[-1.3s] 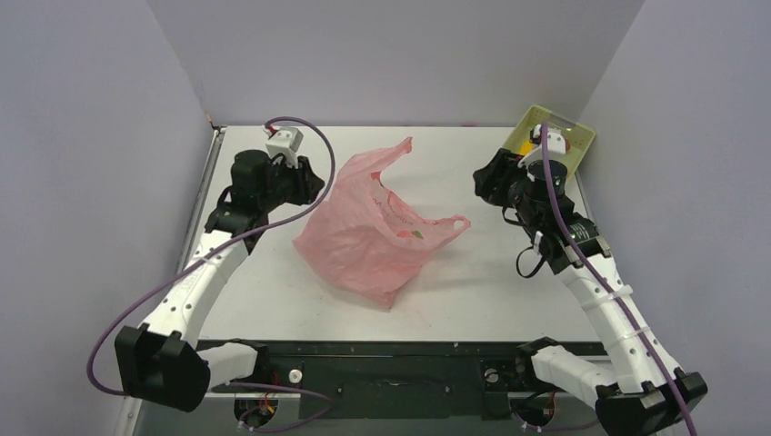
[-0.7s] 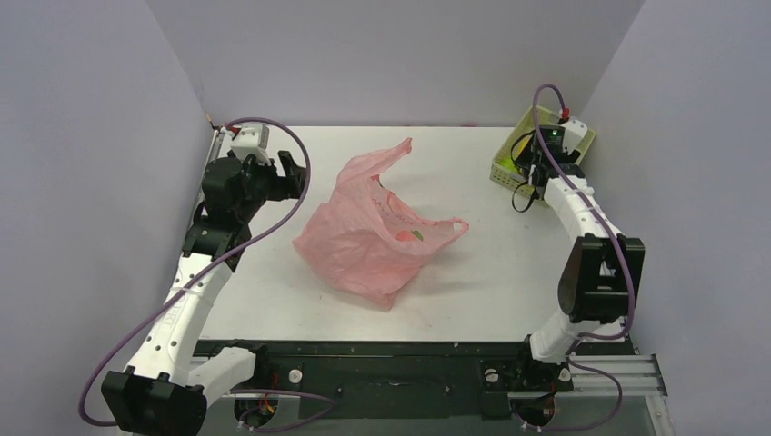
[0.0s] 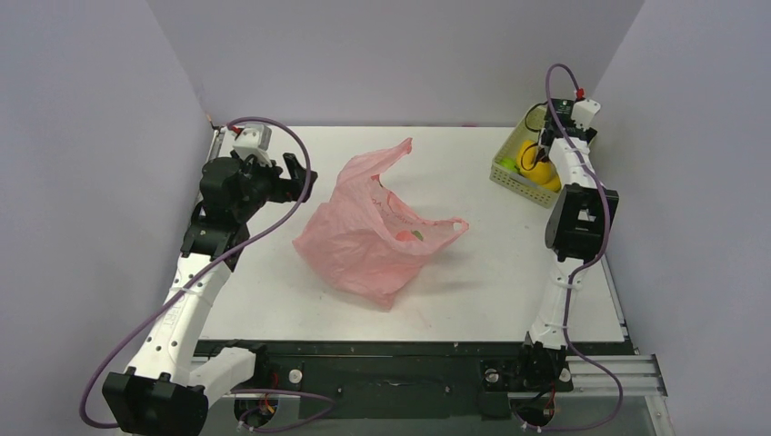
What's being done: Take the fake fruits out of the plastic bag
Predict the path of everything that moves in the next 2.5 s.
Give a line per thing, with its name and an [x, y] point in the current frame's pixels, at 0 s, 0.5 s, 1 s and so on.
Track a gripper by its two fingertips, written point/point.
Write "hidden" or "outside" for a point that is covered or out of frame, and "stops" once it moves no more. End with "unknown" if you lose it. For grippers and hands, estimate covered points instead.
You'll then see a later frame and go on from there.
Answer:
robot's left gripper: [283, 169]/[314, 173] [282, 169]/[313, 172] [283, 168]/[314, 172] [287, 171]/[318, 175] [267, 161]/[300, 173] [210, 194]/[248, 220]
robot's right gripper: [555, 144]/[570, 154] [550, 150]/[570, 163] [522, 162]/[544, 174] [484, 198]/[511, 206] [537, 212]/[567, 221] [575, 227]/[605, 238]

